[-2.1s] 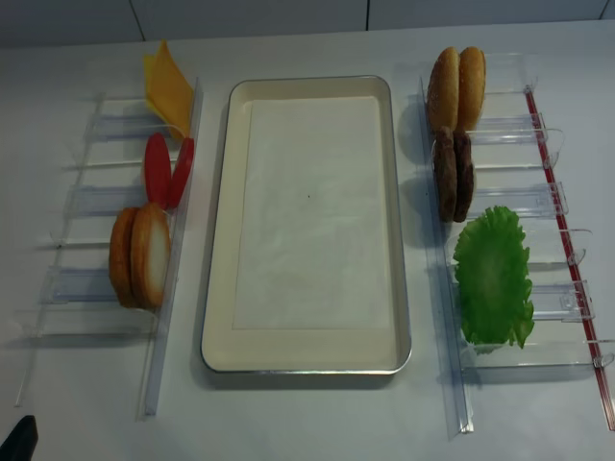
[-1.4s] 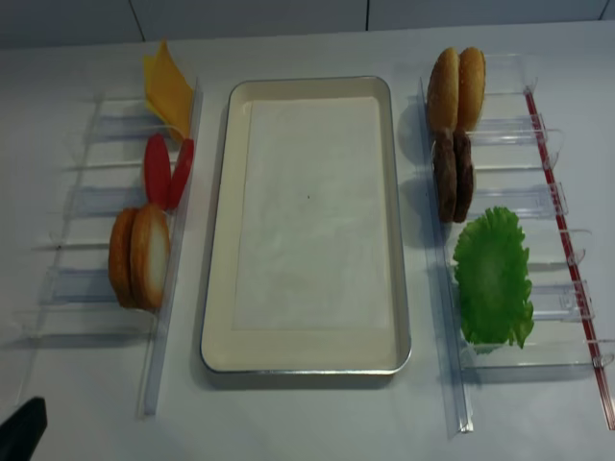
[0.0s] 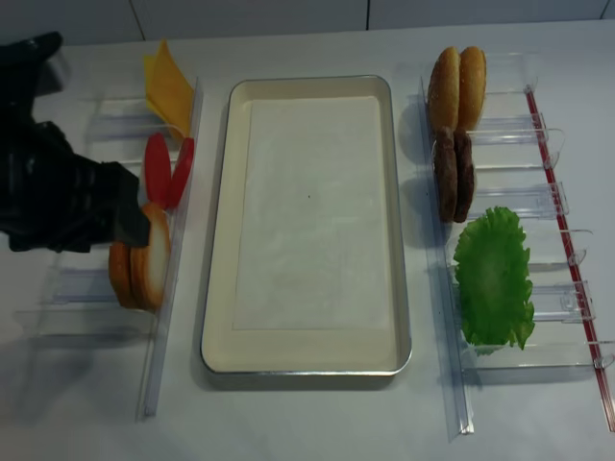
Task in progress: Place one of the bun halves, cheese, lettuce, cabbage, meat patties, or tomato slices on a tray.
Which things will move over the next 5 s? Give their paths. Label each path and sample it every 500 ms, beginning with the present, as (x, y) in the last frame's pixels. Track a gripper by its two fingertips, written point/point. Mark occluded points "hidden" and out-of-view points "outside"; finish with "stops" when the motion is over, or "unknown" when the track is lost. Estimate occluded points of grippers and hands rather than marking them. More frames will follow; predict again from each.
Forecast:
bun half with pale cut face: (150, 255) (150, 255) (150, 255) (150, 255) (152, 255) (152, 255) (152, 248) (171, 230) (231, 221) (294, 213) (307, 226)
black gripper: (144, 244)/(88, 249) (171, 236)/(114, 235) (178, 236)/(122, 235) (176, 241)/(126, 238) (168, 246)/(130, 243) (159, 250)/(133, 245) (152, 242)/(130, 238) (165, 225)/(144, 223) (221, 217)/(202, 217) (280, 206)/(263, 212) (293, 218)/(276, 224)

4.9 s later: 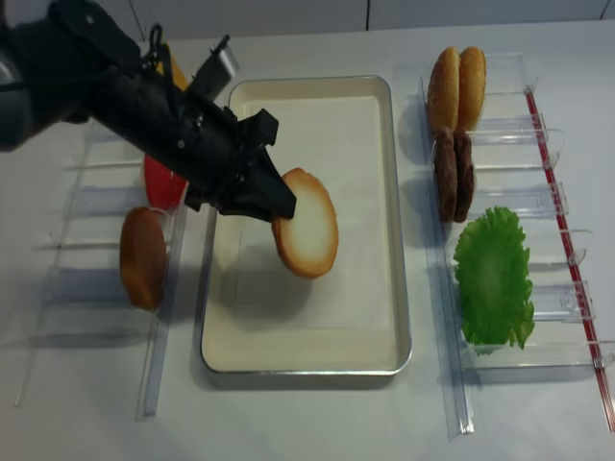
bun half with pale cut face: (306, 223) (312, 236) (315, 237) (310, 246) (302, 259) stops
black gripper: (291, 215)/(274, 221) (300, 228)/(284, 234) (302, 229)/(286, 236) (298, 239)/(276, 249) (276, 240)/(242, 249) (236, 214)/(193, 213) (147, 271)/(102, 284) (72, 372)/(21, 352) (51, 452)/(5, 425) (49, 459)/(4, 433) (60, 446)/(16, 417)

